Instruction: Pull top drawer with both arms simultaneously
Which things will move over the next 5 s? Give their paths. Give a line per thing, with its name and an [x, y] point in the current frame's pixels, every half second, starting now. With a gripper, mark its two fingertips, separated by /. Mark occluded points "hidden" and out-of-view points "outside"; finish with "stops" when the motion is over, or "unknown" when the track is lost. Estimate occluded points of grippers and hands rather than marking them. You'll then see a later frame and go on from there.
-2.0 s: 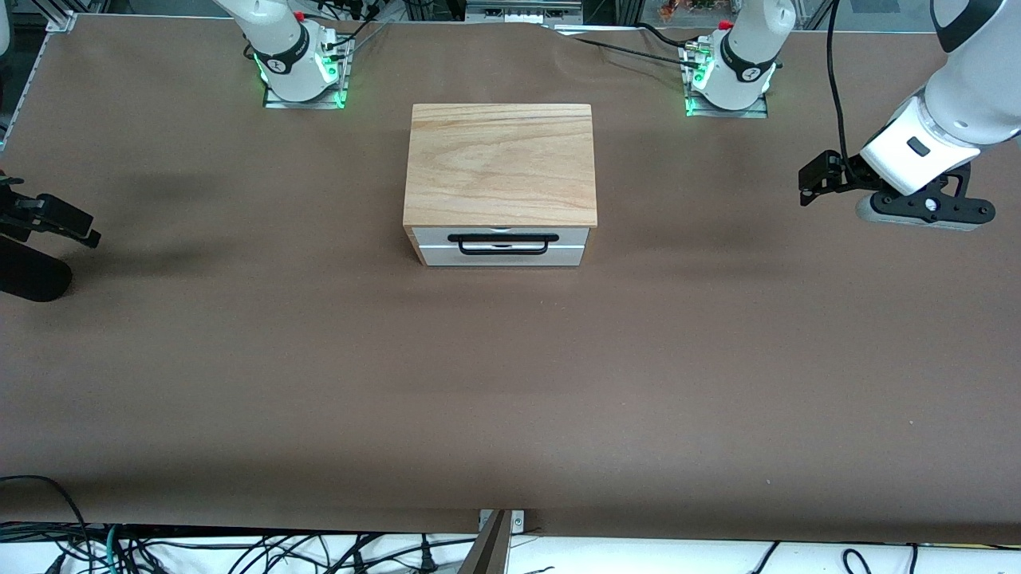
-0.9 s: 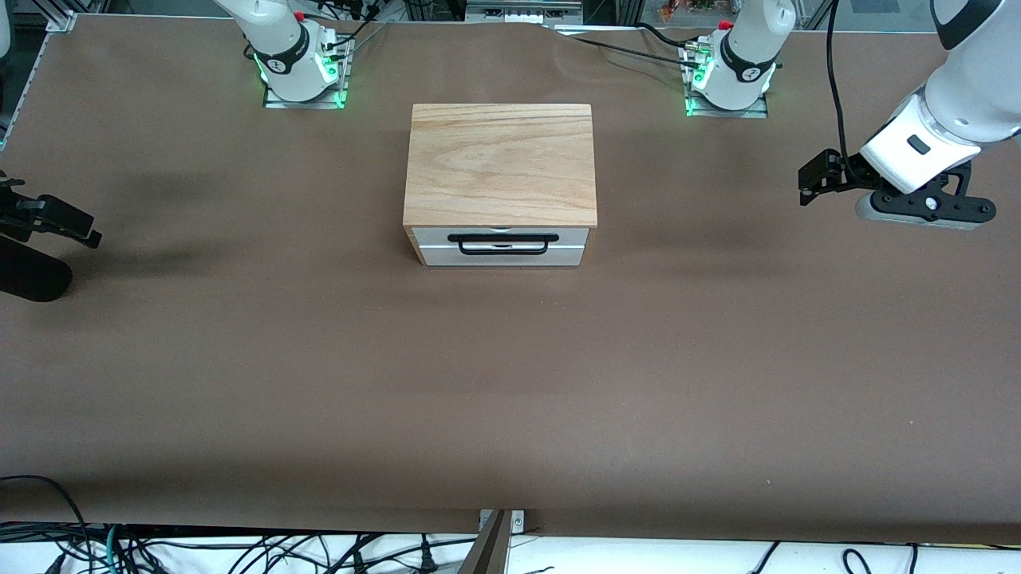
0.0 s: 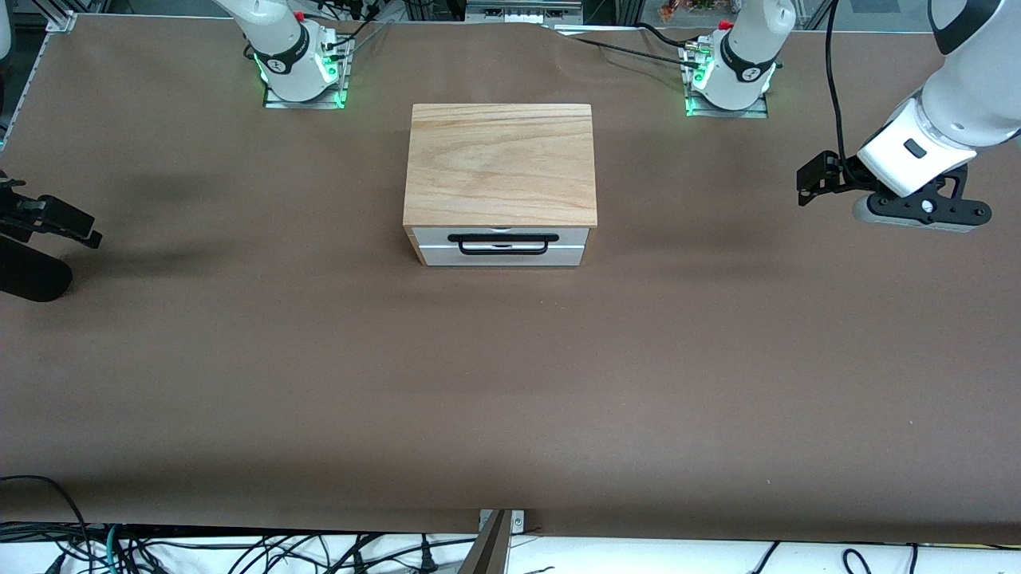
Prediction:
robot's left gripper: [802, 199]/[865, 206] [802, 198]/[864, 204] [786, 190]/[846, 198] [669, 213]/[708, 226] [591, 250]/[604, 267] [545, 245]/[546, 265] [538, 239]/[538, 255] [532, 234]/[533, 245] stops
robot's right gripper: [32, 236]/[95, 242] [35, 237]/[98, 243] [137, 266]/[185, 268] [251, 287]/[277, 290] [316, 313]/[328, 311] [399, 313]/[401, 304] [441, 291]/[444, 279] [461, 268]/[460, 252] [467, 254]/[465, 239] [474, 249]/[473, 242] [474, 249]/[473, 245]

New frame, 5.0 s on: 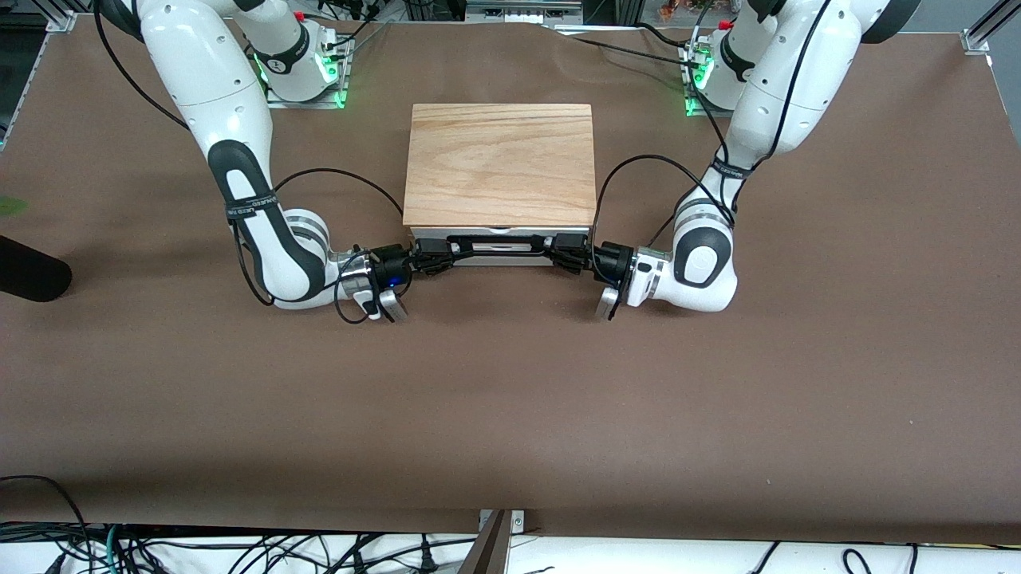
white-fronted wooden drawer with black handle: [501, 188] [501, 194] [501, 208] [501, 231] [501, 243] [501, 255] [501, 263] stops
robot's left gripper: [532, 241]/[532, 247] [532, 247]/[532, 254] [534, 262]/[534, 269] [533, 285]/[534, 290] [533, 298]/[534, 304] [533, 300]/[536, 316] [556, 305]/[562, 329] [586, 304]/[605, 334] [654, 268]/[688, 304] [749, 215]/[805, 244] [833, 212]/[897, 231]
robot's right gripper: [474, 249]/[473, 246] [474, 257]/[473, 253] [475, 274]/[475, 270] [473, 296]/[473, 293] [473, 310]/[472, 307] [471, 323]/[471, 320] [427, 369]/[425, 358] [397, 379]/[400, 363] [378, 394]/[386, 382] [391, 397]/[410, 400] [354, 394]/[384, 401]

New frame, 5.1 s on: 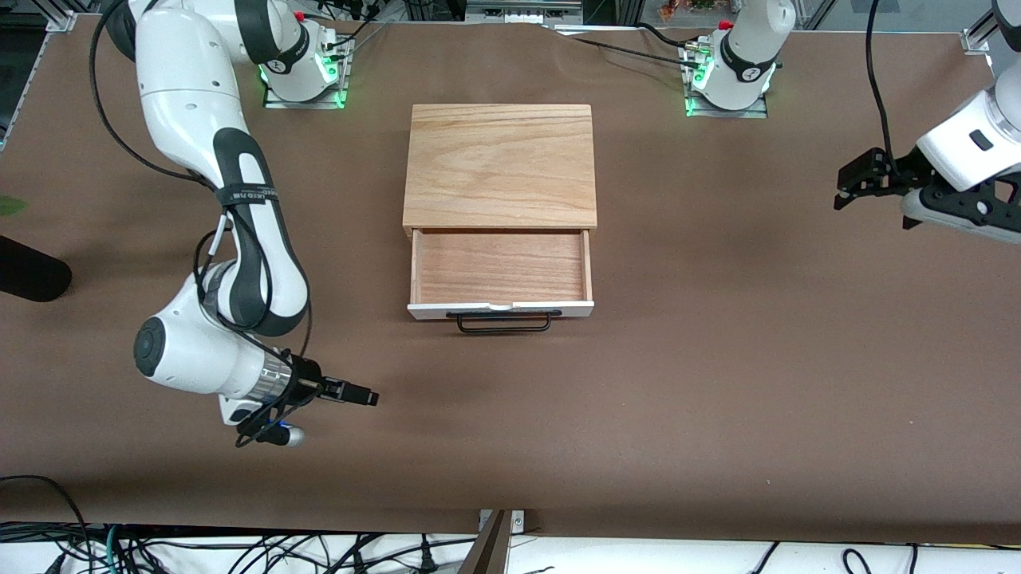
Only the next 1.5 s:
robot's left gripper: [837, 204]/[900, 220] [805, 191]/[866, 202] [818, 188]/[882, 197] [818, 187]/[882, 197]
robot's right gripper: [338, 393]/[372, 399] [215, 360]/[261, 365] [81, 300]/[140, 307] [8, 217]/[72, 226]

